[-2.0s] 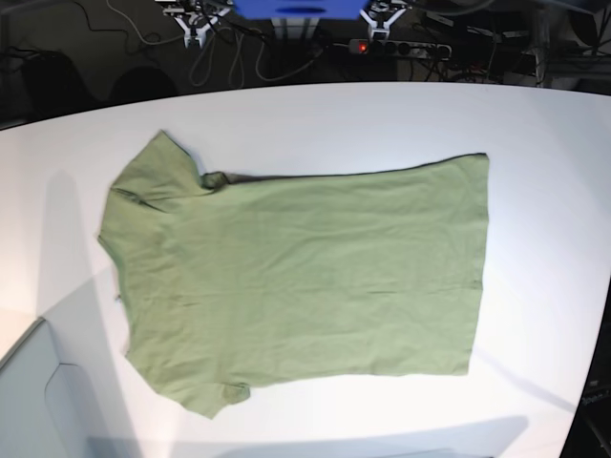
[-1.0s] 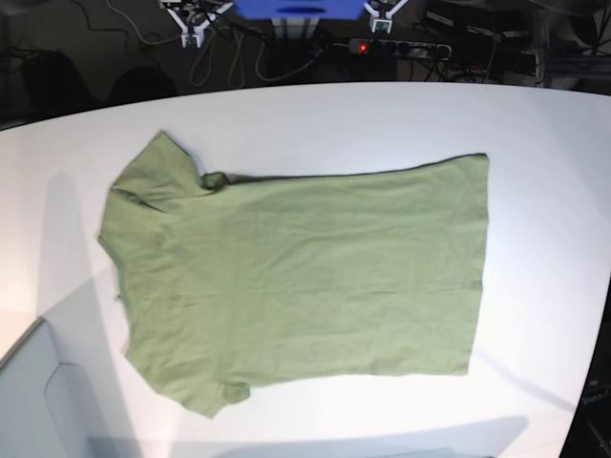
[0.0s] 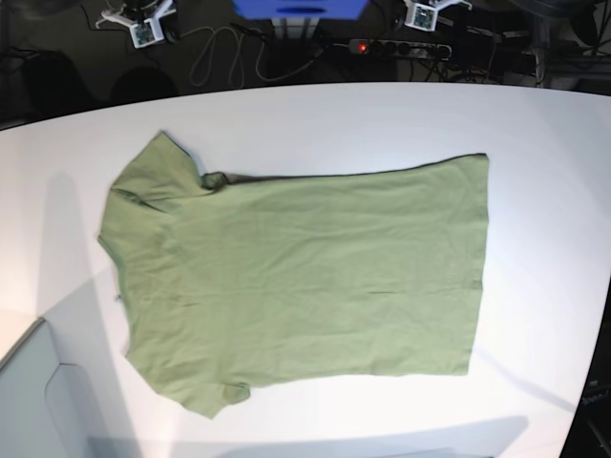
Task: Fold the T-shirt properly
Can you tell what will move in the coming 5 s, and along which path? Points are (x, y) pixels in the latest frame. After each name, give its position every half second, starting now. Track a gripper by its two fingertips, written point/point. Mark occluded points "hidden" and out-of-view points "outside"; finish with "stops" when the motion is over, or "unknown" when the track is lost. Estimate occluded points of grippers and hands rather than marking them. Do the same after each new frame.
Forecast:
green T-shirt: (292, 275) (292, 275) (292, 275) (292, 275) (292, 275) (292, 275) (292, 275) (292, 270) (291, 256) (293, 246) (296, 240)
robot's left gripper: (406, 28)/(406, 28) (450, 91)/(417, 84) (506, 136)/(473, 141) (505, 149)/(476, 158) (505, 153)/(477, 162) (491, 157)/(489, 157) (492, 156)/(491, 156) (492, 156)/(491, 156) (492, 152)/(491, 152) (514, 131)/(512, 132) (520, 137)/(518, 137)
robot's right gripper: (163, 47)/(162, 47) (178, 89)/(149, 98) (178, 104)/(147, 113) (177, 107)/(146, 116) (177, 108)/(146, 116) (175, 130)/(144, 138) (164, 145)/(136, 151) (153, 154)/(138, 157) (145, 137)/(144, 138) (117, 125)/(116, 126) (115, 155)/(114, 156)

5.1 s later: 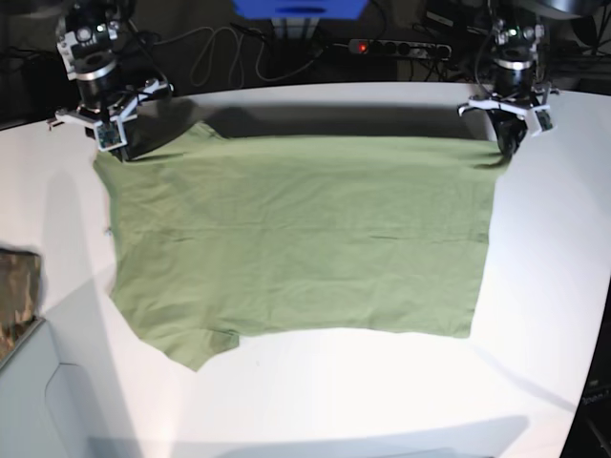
robot's left gripper: (521, 146)/(520, 146) (525, 170)/(523, 171) (523, 181)/(522, 182) (516, 189)/(515, 189) (518, 200)/(516, 200) (523, 197)/(494, 209) (534, 177)/(507, 191) (527, 178)/(502, 192) (506, 189)/(505, 190) (507, 189)/(506, 189) (510, 183)/(508, 183)
robot's right gripper: (114, 164)/(112, 165) (121, 207)/(120, 207) (130, 206)/(128, 206) (138, 222)/(136, 222) (138, 213)/(137, 213) (143, 204)/(125, 209) (137, 205)/(99, 213) (120, 187)/(82, 193) (117, 177)/(81, 184) (129, 164)/(112, 172) (103, 177)/(101, 178)

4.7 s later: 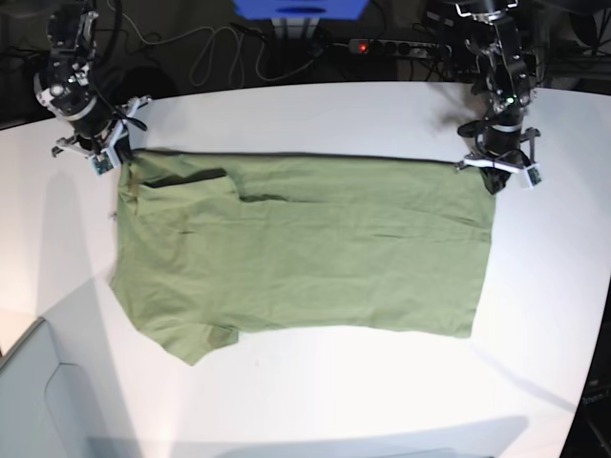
green T-shirt: (297, 246) (297, 242) (299, 244) (300, 212) (301, 199) (302, 191) stops
robot's left gripper: (507, 185)/(506, 185) (519, 191)/(518, 192) (534, 197)/(533, 198) (518, 146)/(517, 147) (518, 133)/(517, 133) (517, 119)/(516, 120) (531, 124)/(513, 132) (571, 170)/(549, 184) (549, 249)/(529, 263) (515, 276)/(493, 287) (506, 276)/(501, 279)
robot's right gripper: (119, 165)/(116, 166) (99, 195)/(96, 196) (91, 211)/(88, 213) (104, 157)/(101, 159) (107, 136)/(104, 137) (108, 131)/(103, 133) (123, 125)/(95, 140) (118, 209)/(86, 224) (122, 269)/(92, 278) (123, 250)/(93, 259) (122, 291)/(93, 299)

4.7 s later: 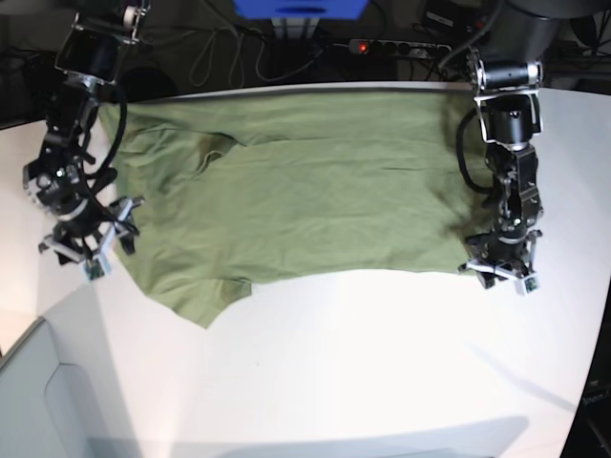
green T-shirt: (302, 190) (302, 190) (302, 190) (302, 190) (301, 189) (301, 188) (300, 184) (301, 173) (302, 163) stops
robot's left gripper: (511, 277)/(497, 284) (504, 276)/(502, 276) (501, 282)/(500, 283) (500, 276)/(499, 277) (499, 272)/(498, 273) (511, 282)/(510, 282) (519, 266)/(518, 267) (516, 243)/(515, 243) (523, 233)/(522, 234) (514, 225)/(513, 225) (513, 225)/(512, 225)
robot's right gripper: (121, 259)/(91, 268) (131, 307)/(103, 312) (167, 321)/(142, 323) (192, 307)/(167, 313) (178, 310)/(177, 310) (168, 309)/(167, 309) (163, 298)/(163, 298) (155, 265)/(154, 266) (144, 240)/(143, 240) (149, 231)/(142, 233) (154, 238)/(124, 248)

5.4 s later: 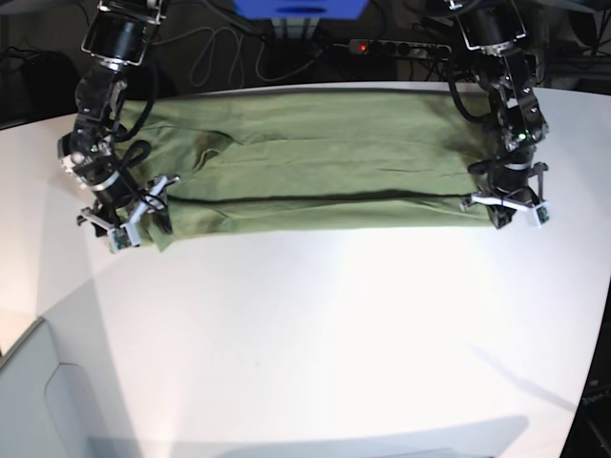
robot's left gripper: (513, 224)/(512, 225) (513, 224)/(512, 225) (513, 224)/(512, 225) (512, 220)/(511, 221) (512, 220)/(511, 221) (512, 220)/(511, 221) (512, 215)/(511, 216) (508, 211)/(507, 212) stops
robot's right gripper: (157, 243)/(129, 251) (149, 243)/(148, 243) (160, 209)/(145, 215) (146, 242)/(111, 254) (156, 212)/(148, 215) (134, 199)/(133, 199) (162, 232)/(161, 233) (184, 231)/(183, 232) (198, 211)/(197, 212) (187, 235)/(186, 235) (225, 187)/(224, 188)

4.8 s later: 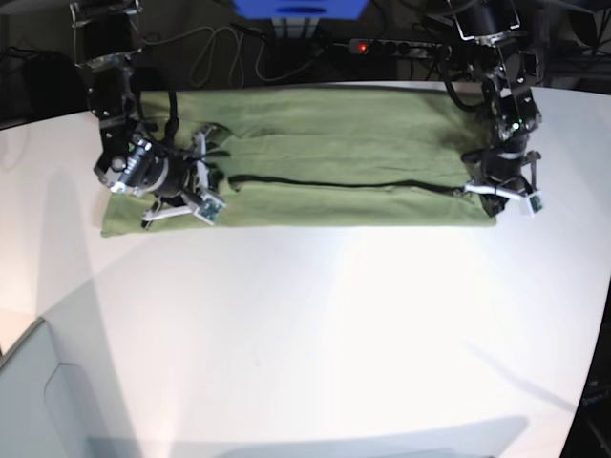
robot's left gripper: (507, 211)/(505, 212) (506, 204)/(505, 204) (506, 202)/(505, 203) (510, 210)/(508, 211) (524, 205)/(507, 213) (512, 208)/(496, 216) (516, 177)/(500, 184) (539, 178)/(521, 185) (537, 148)/(514, 164) (534, 152)/(512, 168) (532, 155)/(511, 171)
robot's right gripper: (205, 205)/(204, 206) (186, 219)/(186, 220) (160, 194)/(159, 195) (154, 198)/(153, 199) (157, 209)/(156, 210) (167, 211)/(166, 212) (164, 219)/(163, 220) (185, 196)/(184, 196) stops

